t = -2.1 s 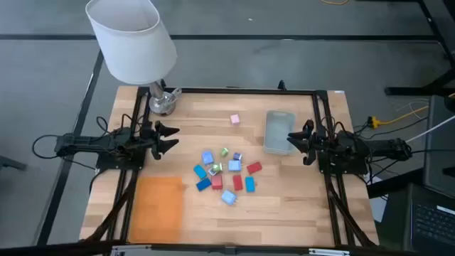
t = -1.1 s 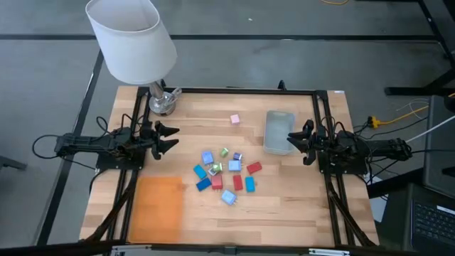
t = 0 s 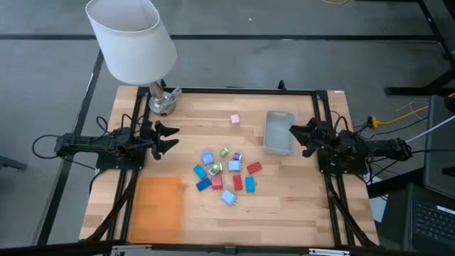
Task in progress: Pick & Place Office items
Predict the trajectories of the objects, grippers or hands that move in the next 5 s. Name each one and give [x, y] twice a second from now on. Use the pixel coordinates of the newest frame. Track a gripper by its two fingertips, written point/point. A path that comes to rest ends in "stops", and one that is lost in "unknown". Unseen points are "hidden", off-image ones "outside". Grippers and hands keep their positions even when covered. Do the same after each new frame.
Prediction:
robot's left gripper: [180, 130]/[180, 140] [179, 127]/[179, 136] [170, 115]/[168, 123] [162, 106]/[160, 112] [160, 106]/[150, 108] [149, 95]/[141, 96] [171, 108]/[173, 121] [192, 122]/[191, 139] [202, 124]/[202, 140] [198, 116]/[202, 131] [207, 140]/[201, 153]
robot's right gripper: [290, 128]/[291, 125] [299, 117]/[298, 117] [307, 102]/[304, 101] [275, 75]/[278, 71] [268, 74]/[271, 70] [260, 76]/[264, 72] [259, 77]/[262, 74] [258, 80]/[261, 76] [244, 111]/[247, 107] [242, 143]/[243, 139] [237, 137]/[238, 133]

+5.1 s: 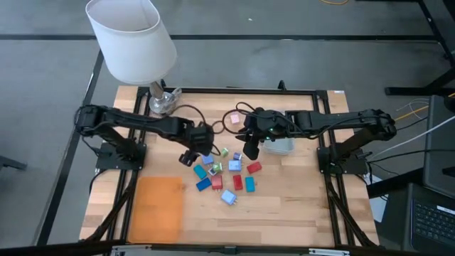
periwinkle blue wall charger: [207, 157] hidden hidden hidden [203, 132] [180, 149] [175, 180] [164, 201] [163, 211] [163, 215] [163, 220]
robot's left gripper: [208, 143]/[200, 155] [212, 151]/[202, 161] [213, 157]/[203, 166] [208, 151]/[204, 159] [206, 130]/[205, 139] [181, 150]/[180, 159] [178, 179]/[178, 189] [165, 199]/[166, 208] [160, 198]/[162, 212] [179, 163]/[184, 175] [212, 146]/[212, 160]
robot's right gripper: [236, 137]/[238, 132] [235, 136]/[237, 132] [233, 130]/[235, 126] [228, 114]/[230, 110] [266, 92]/[267, 87] [303, 90]/[305, 86] [282, 104]/[283, 101] [291, 97]/[291, 93] stops

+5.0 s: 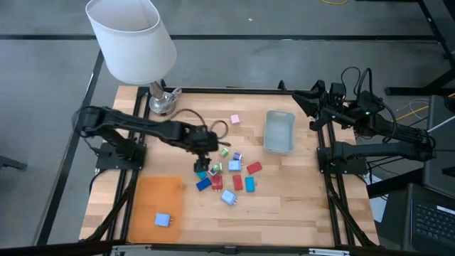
small green wall charger: [218, 168] [218, 168] hidden hidden hidden hidden hidden hidden hidden hidden [171, 210]
robot's left gripper: [212, 146]/[212, 160] [219, 159]/[220, 172] [220, 161]/[221, 173] [220, 165]/[221, 171] [218, 165]/[218, 175] [216, 169]/[217, 178] [216, 167]/[217, 173] [206, 157]/[208, 163] [170, 193]/[172, 199] [168, 194]/[172, 203] [188, 168]/[194, 176]

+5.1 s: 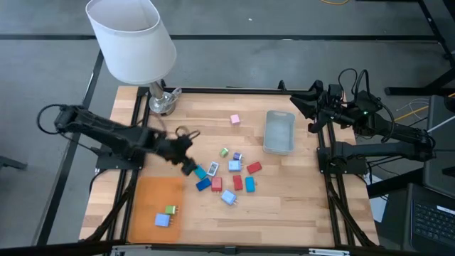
robot's left gripper: [191, 159]/[198, 167] [215, 138]/[222, 146] [222, 145]/[228, 155] [219, 148]/[225, 157] [225, 148]/[228, 152] [225, 139]/[227, 143] [176, 180]/[177, 186] [164, 206]/[165, 212] [157, 205]/[161, 217] [165, 186]/[169, 198] [197, 139]/[201, 152]
robot's right gripper: [290, 98]/[291, 94] [290, 98]/[291, 94] [290, 102]/[290, 98] [290, 103]/[289, 98] [290, 102]/[290, 97] [290, 102]/[290, 97] [288, 102]/[288, 98] [282, 103]/[282, 99] stops

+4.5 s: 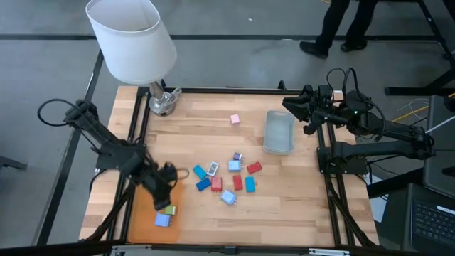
robot's left gripper: [165, 186]/[169, 198] [197, 139]/[201, 152] [230, 137]/[232, 149] [239, 139]/[240, 152] [238, 149]/[238, 161] [234, 159]/[235, 171] [234, 161]/[235, 173] [234, 164]/[235, 176] [233, 161]/[235, 173] stops

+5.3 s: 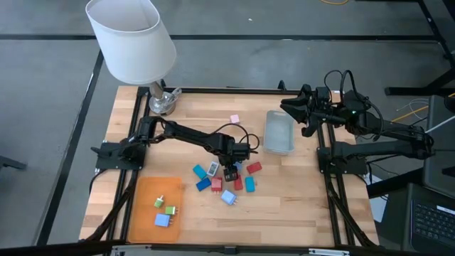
small green wall charger: [159, 202] [159, 202] [159, 202] [159, 202] [159, 202] [157, 205] [148, 215] stops
light blue wall charger: [235, 166] [235, 163] [227, 149] [191, 164] [171, 185] [163, 189] [168, 188] stops
robot's left gripper: [231, 164]/[233, 172] [231, 163]/[233, 172] [227, 138]/[229, 147] [186, 166]/[186, 177] [166, 187]/[169, 195] [157, 189]/[162, 199] [165, 179]/[171, 190] [189, 141]/[195, 153] [213, 103]/[225, 107] [227, 108]/[238, 111] [227, 115]/[239, 116]

